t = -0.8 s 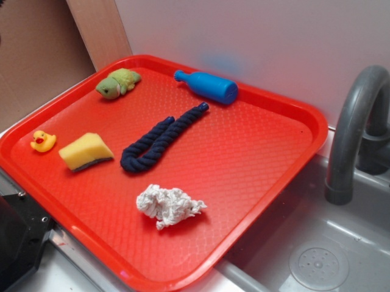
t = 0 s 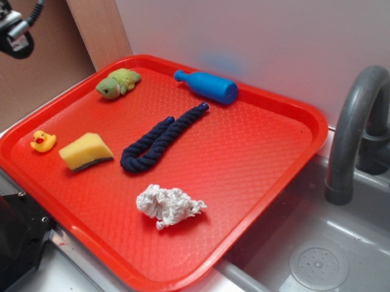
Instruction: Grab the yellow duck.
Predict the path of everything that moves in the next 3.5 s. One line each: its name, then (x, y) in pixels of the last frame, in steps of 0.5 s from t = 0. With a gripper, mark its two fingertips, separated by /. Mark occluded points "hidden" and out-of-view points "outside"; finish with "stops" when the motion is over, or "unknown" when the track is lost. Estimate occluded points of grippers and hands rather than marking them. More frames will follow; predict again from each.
yellow rubber duck: (43, 141) (43, 141) (43, 141) (43, 141) hidden hidden hidden (68, 78)
robot's right gripper: outside/(20, 47) outside/(28, 57) (4, 86)/(35, 105) (17, 119)/(45, 141) (24, 134)/(48, 152) (34, 139)/(48, 149) (30, 111)/(46, 122) (55, 84)/(73, 95)

